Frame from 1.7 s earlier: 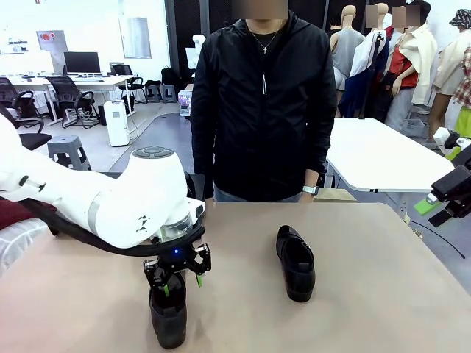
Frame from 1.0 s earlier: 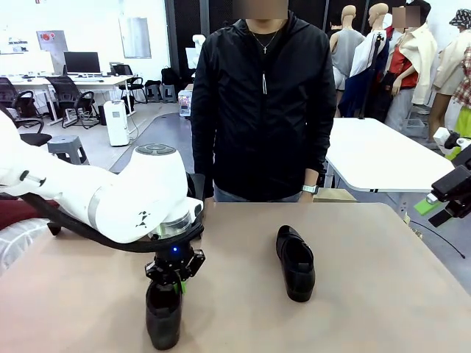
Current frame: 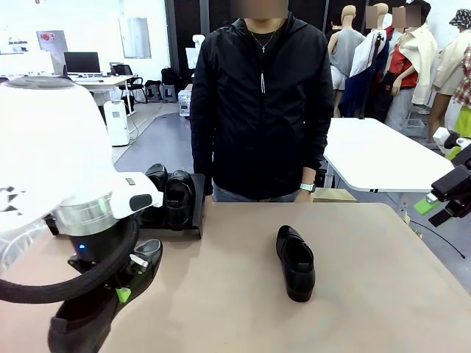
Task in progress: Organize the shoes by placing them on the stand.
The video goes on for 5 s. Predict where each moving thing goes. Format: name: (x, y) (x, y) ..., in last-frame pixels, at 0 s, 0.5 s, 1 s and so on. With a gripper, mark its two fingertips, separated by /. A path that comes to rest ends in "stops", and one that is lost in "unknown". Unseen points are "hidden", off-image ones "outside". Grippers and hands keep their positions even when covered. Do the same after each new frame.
black leather shoe: (105, 303) (102, 275) (95, 249) (86, 223) (76, 198) (77, 188) (84, 188) stops
robot's left gripper: (124, 296)/(122, 295) (140, 292)/(137, 292) (97, 225)/(94, 226) (81, 184)/(79, 185) (79, 177)/(77, 177) (85, 181)/(84, 181) (94, 175)/(87, 175) (98, 166)/(77, 166) (122, 179)/(93, 185) (79, 233)/(65, 238) (86, 238)/(71, 242)

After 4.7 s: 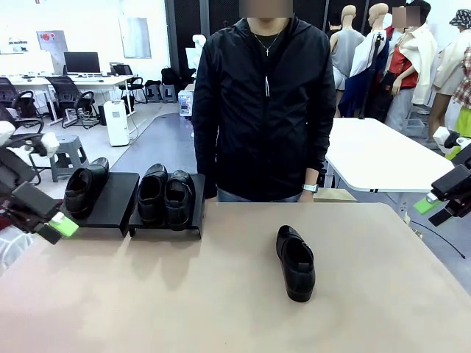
black leather shoe: (296, 264) (296, 264) (296, 264) (296, 264) (296, 264) (296, 264) (296, 264) (296, 264) (296, 264) (296, 264) (309, 262)
robot's left gripper: (73, 233)/(60, 239) (87, 237)/(71, 241) stops
robot's right gripper: (434, 224)/(419, 210) (434, 224)/(419, 210) (434, 224)/(419, 210) (366, 211)/(350, 208) (283, 210)/(261, 221) (295, 221)/(265, 228) (293, 253)/(257, 248) (296, 264)/(262, 259) (291, 258)/(264, 254) (287, 260)/(276, 258) (287, 258)/(286, 257)

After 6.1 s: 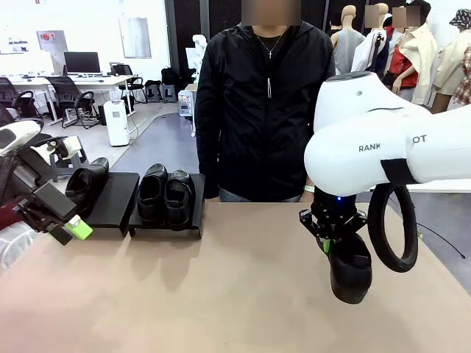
black leather shoe: (344, 257) (261, 275) (228, 288) (226, 294) stops
robot's left gripper: (86, 235)/(70, 240) (86, 235)/(70, 240) (86, 235)/(70, 240) (86, 235)/(70, 240) (86, 235)/(70, 240) (85, 235)/(69, 240) (85, 235)/(69, 240) (85, 235)/(69, 240) (85, 235)/(69, 240) (88, 236)/(70, 242) (190, 285)/(145, 294)
robot's right gripper: (331, 250)/(329, 249) (252, 262)/(251, 262) (216, 278)/(214, 277) (220, 284)/(208, 281) (251, 255)/(218, 247) (369, 233)/(333, 225) (398, 218)/(373, 200) (395, 219)/(367, 203) stops

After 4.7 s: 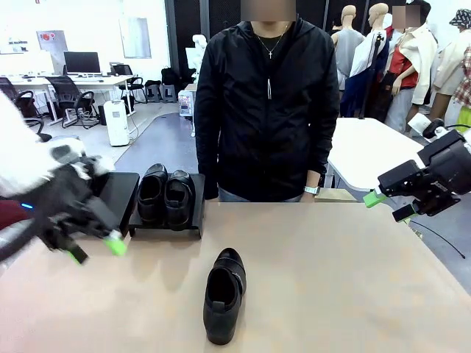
black leather shoe: (224, 296) (224, 296) (224, 296) (224, 296) (224, 296) (224, 296) (224, 296) (228, 296) (218, 275) (195, 250) (151, 215)
robot's left gripper: (117, 250)/(85, 258) (231, 283)/(186, 298) (243, 279)/(199, 294) (213, 274)/(173, 275) (221, 285)/(183, 285) (221, 289)/(191, 289) (213, 292)/(201, 292) (215, 292)/(214, 292) (205, 266)/(203, 265) (198, 270)/(197, 270) (182, 231)/(180, 231)

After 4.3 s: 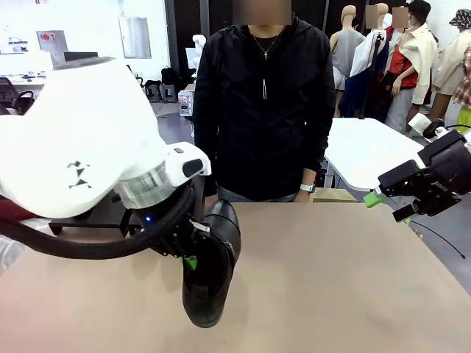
black leather shoe: (212, 263) (168, 229) (125, 195) (96, 186) (86, 190) (94, 184) (108, 174) (112, 179) (112, 185) stops
robot's left gripper: (192, 263)/(191, 263) (198, 268)/(197, 268) (126, 182)/(125, 182) (67, 195)/(66, 196) (68, 194)/(67, 194) (78, 181)/(77, 182) (93, 172)/(92, 172) (102, 179)/(101, 179) (102, 183)/(97, 183) (106, 161)/(87, 163) (78, 173)/(59, 182)

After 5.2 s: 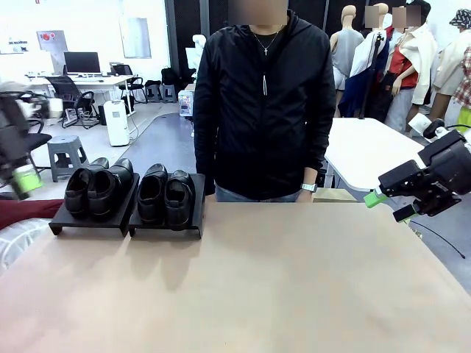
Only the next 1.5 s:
robot's left gripper: (26, 192)/(22, 200) (26, 190)/(34, 204) (65, 180)/(65, 196) (54, 180)/(58, 197)

